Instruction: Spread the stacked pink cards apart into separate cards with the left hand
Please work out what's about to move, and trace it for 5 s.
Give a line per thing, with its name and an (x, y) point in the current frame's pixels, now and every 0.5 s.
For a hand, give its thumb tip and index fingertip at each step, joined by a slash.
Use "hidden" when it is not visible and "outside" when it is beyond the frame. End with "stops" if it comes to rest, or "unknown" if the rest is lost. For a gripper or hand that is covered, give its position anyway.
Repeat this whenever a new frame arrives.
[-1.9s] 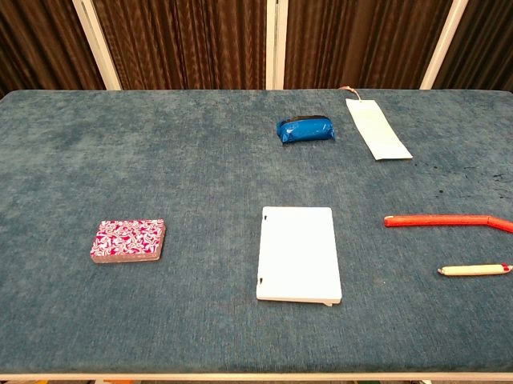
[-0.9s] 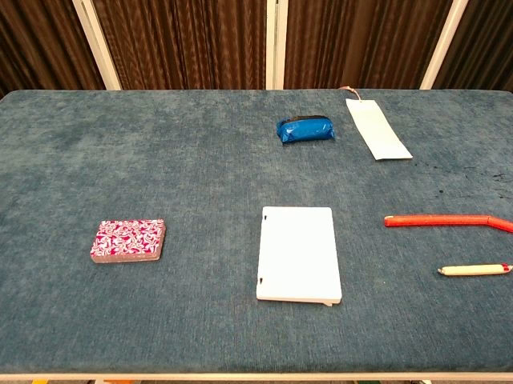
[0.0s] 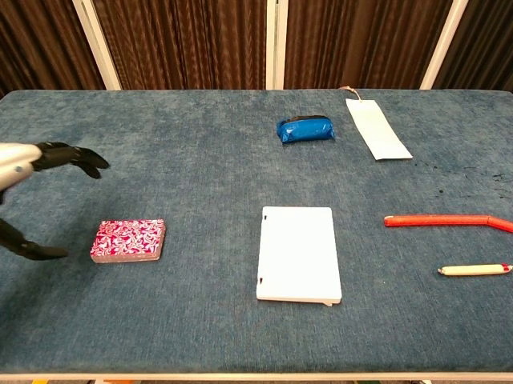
pink patterned card: (129, 238) (129, 238) (129, 238) (129, 238) (130, 237) (130, 236) (131, 232) (111, 201) (88, 173) (85, 170) (96, 180)
left robot hand: (67, 254)/(99, 177) (110, 262)/(135, 198) (109, 266)/(131, 206) (117, 265)/(134, 212) (123, 261)/(135, 218) (126, 257)/(133, 218) (128, 253)/(134, 214) (107, 222)/(113, 185) (86, 192)/(89, 160) (84, 187)/(85, 158) (86, 198)/(94, 161)

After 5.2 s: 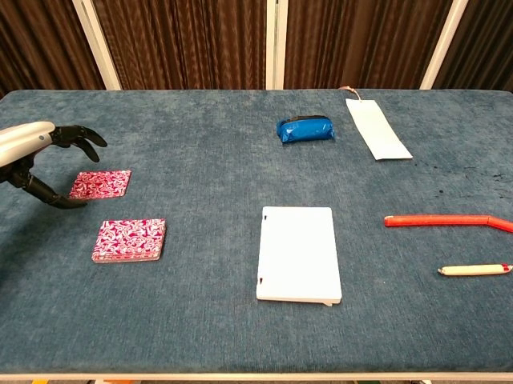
pink patterned card: (130, 238) (130, 238) (130, 238) (130, 238) (131, 237) (131, 237) (131, 238) (131, 238) (131, 236) (131, 229) (162, 191)
left robot hand: (86, 203)/(97, 161) (106, 236)/(121, 186) (122, 257)/(131, 207) (123, 260)/(129, 213) (124, 260)/(129, 216) (127, 260)/(130, 219) (129, 260)/(130, 220) (129, 259)/(129, 221) (131, 257)/(128, 219) (130, 250)/(128, 212) (161, 209)/(158, 175)

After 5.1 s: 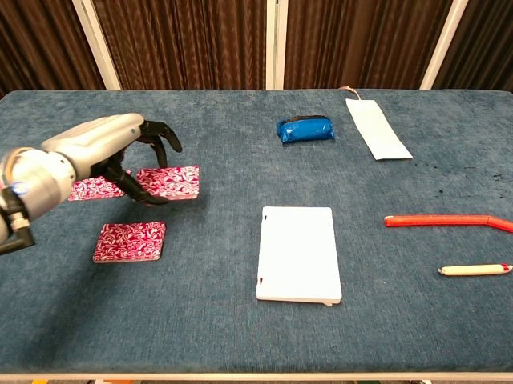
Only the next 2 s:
pink patterned card: (168, 183) (187, 183) (193, 190) stops
left robot hand: (168, 201)/(163, 167) (186, 199)/(182, 168) (172, 192)/(179, 135) (50, 153)/(59, 80) outside

